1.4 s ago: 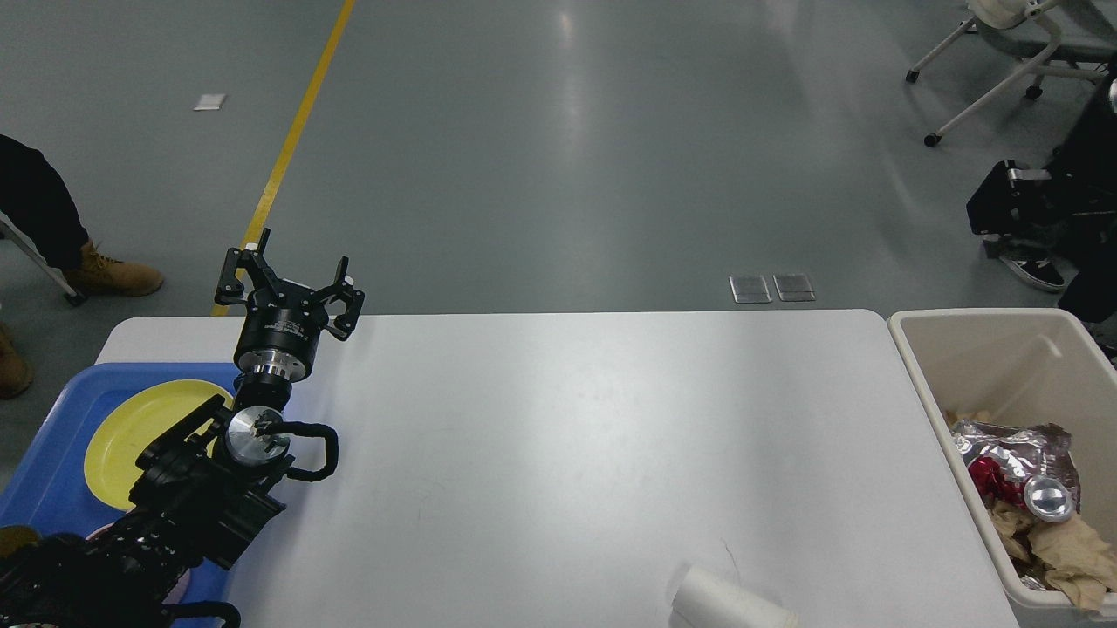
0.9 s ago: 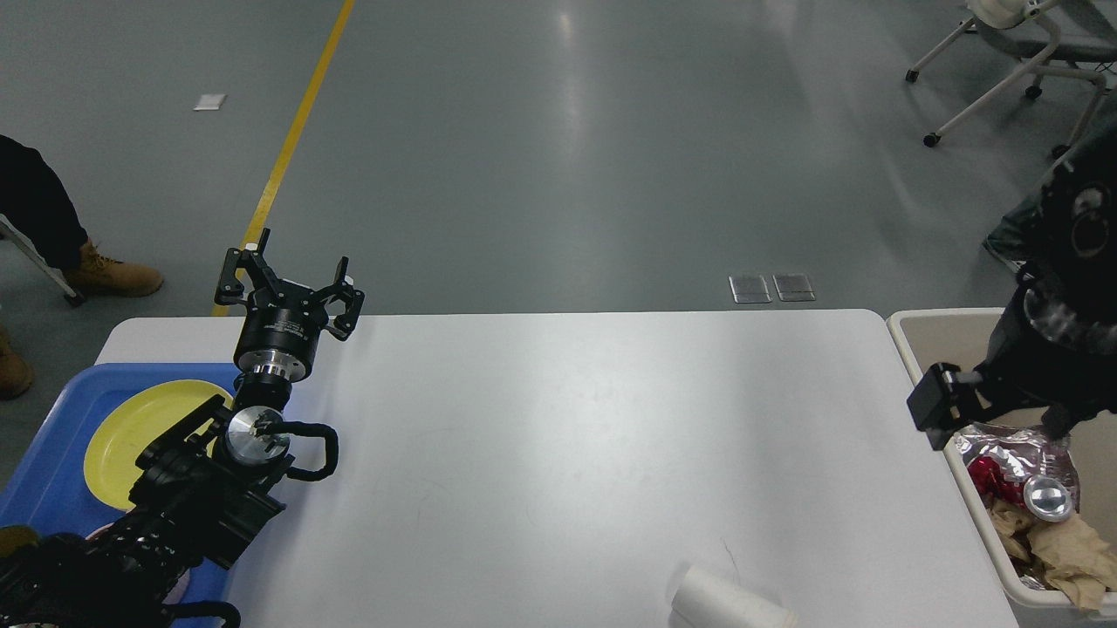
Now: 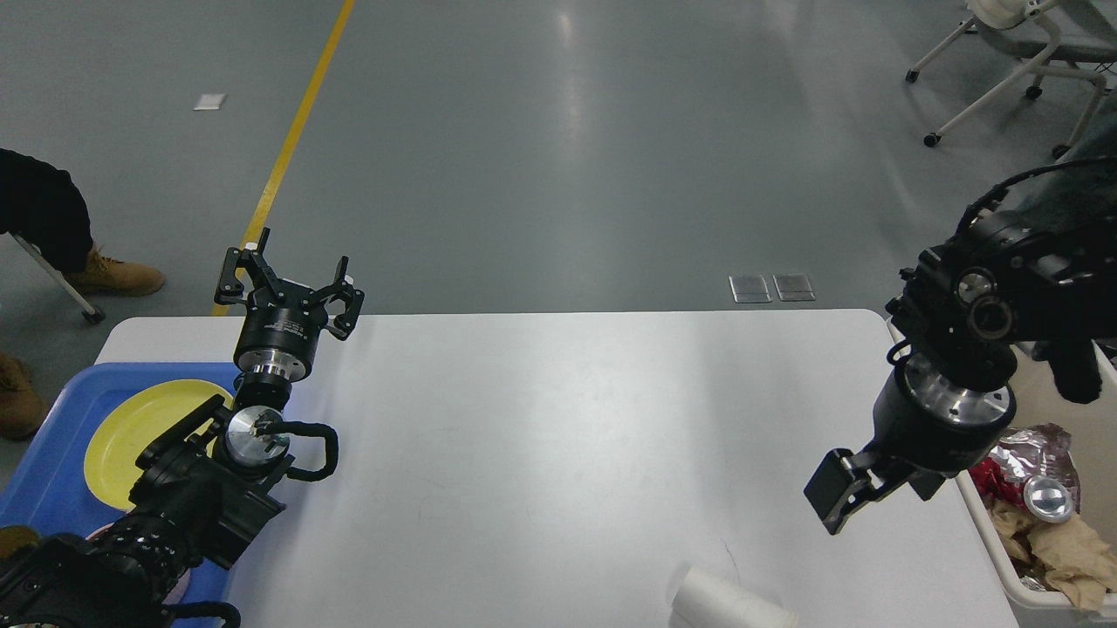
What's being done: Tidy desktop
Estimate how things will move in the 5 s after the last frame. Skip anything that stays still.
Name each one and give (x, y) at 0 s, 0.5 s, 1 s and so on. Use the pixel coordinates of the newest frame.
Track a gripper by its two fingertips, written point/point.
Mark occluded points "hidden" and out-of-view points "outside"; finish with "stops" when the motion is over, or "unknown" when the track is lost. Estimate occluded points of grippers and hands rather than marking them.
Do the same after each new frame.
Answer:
white paper cup: (731, 609) (731, 609) (731, 609) (731, 609) (731, 611) hidden hidden (852, 544) (943, 353) (1038, 238) hidden
robot's right gripper: (826, 526)/(909, 495) (770, 572)/(837, 528) (727, 617)/(788, 574) outside/(770, 605) outside/(765, 618) outside outside (790, 571)/(790, 571) (921, 325)/(921, 325) (982, 219)/(982, 219) outside

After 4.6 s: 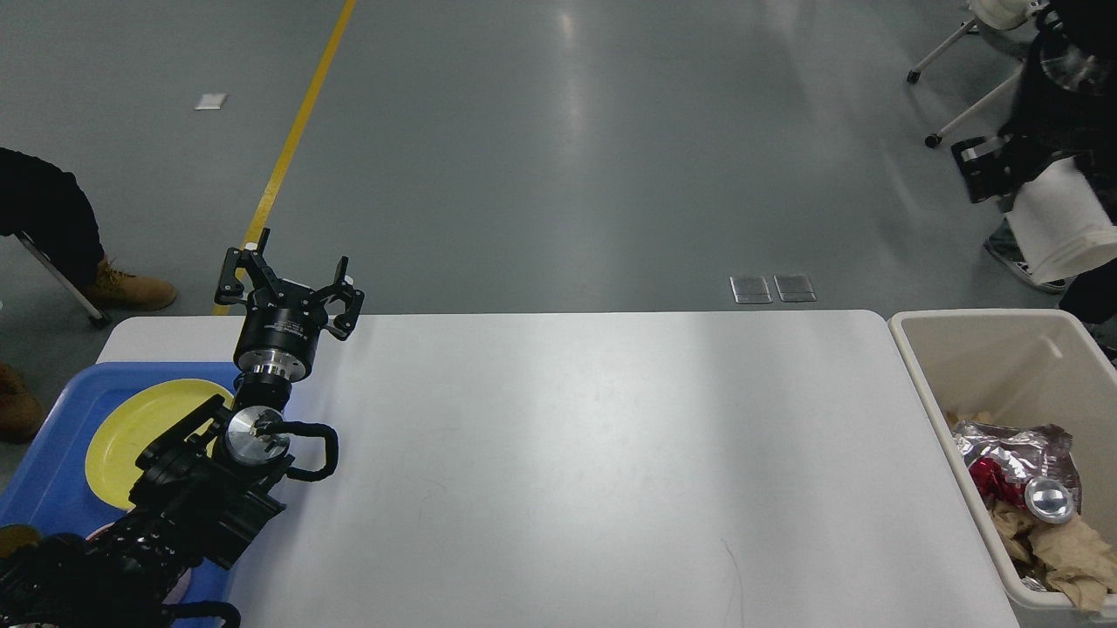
white paper cup: (1059, 220) hidden hidden hidden hidden (1070, 478) (1076, 482) (1077, 483) (1077, 483) (1075, 480) hidden
robot's right gripper: (1037, 196)/(1037, 196) outside outside outside (1073, 475)/outside (1077, 464)/outside (1088, 418)/outside (1076, 271)/outside (907, 181)/(993, 202) (845, 208)/(914, 240) (700, 163)/(693, 236)

